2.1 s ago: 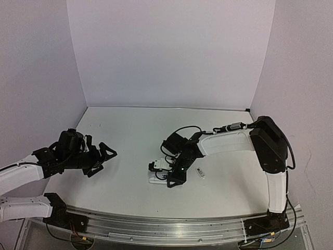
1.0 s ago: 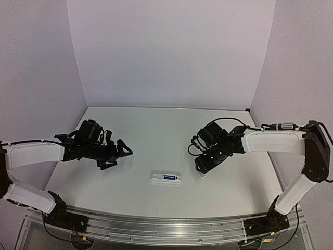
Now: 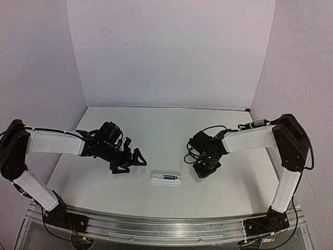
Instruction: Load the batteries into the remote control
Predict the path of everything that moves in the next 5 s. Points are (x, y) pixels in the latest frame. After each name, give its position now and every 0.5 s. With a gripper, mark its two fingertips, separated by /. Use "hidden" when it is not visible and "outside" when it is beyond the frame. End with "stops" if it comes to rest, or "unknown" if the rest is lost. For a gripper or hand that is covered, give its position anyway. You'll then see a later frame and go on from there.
white battery cover: hidden (199, 171) (183, 173) (174, 177) (170, 176) stops
robot's left gripper: (129, 171)/(146, 164) (136, 175)/(152, 171) (143, 178)/(154, 175) (147, 176)/(154, 174) (146, 178)/(153, 176) (147, 178)/(153, 177) stops
robot's right gripper: (200, 175)/(203, 173) (201, 174)/(203, 171) (183, 174)/(184, 170) (178, 179)/(178, 175) (175, 178)/(175, 175) (173, 177)/(173, 174) stops

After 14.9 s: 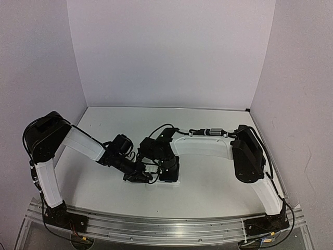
white remote control: (164, 179) (164, 179) (164, 179) (165, 178) (165, 178) (166, 177) (169, 177) stops
robot's left gripper: (149, 182)/(152, 179) (149, 182)/(152, 180) (149, 182)/(153, 180) (149, 182)/(152, 180) (150, 183)/(153, 181) (150, 182)/(153, 180) (153, 179)/(157, 178) (154, 181)/(158, 179) (151, 178)/(157, 175) (146, 168)/(154, 165) (141, 167)/(150, 163)
robot's right gripper: (171, 181)/(171, 177) (170, 183)/(171, 177) (170, 185)/(171, 177) (170, 186)/(171, 176) (170, 187)/(171, 173) (171, 184)/(171, 170) (172, 185)/(174, 171) (167, 149)/(179, 141) (176, 172)/(188, 169) (173, 184)/(184, 181) (175, 185)/(184, 183)

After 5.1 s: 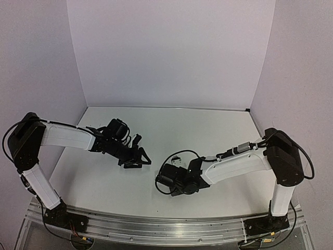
white battery cover: hidden hidden (181, 169) (180, 171) (178, 173) (176, 173) stops
robot's left gripper: (141, 166)/(150, 163) (141, 166)/(149, 163) (138, 169)/(147, 166) (146, 173)/(153, 171) (148, 179)/(153, 175) (148, 179)/(152, 176) (150, 179)/(155, 176) (152, 179)/(156, 176) stops
robot's right gripper: (175, 185)/(184, 183) (178, 186)/(182, 184) (182, 177)/(184, 174) (189, 171)/(189, 168) (185, 172)/(184, 169) (182, 174)/(182, 171) stops

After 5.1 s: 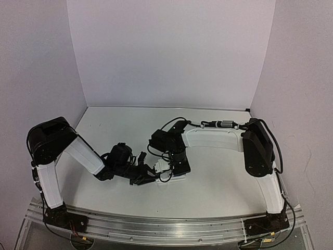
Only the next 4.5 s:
robot's right gripper: (181, 173)/(180, 170) (181, 173)/(180, 170) (181, 174)/(180, 171) (180, 173)/(180, 170) (180, 174)/(179, 170) (180, 177)/(178, 168) (179, 178)/(176, 159) (188, 145)/(203, 134) (181, 162)/(195, 167) (181, 170)/(193, 175)

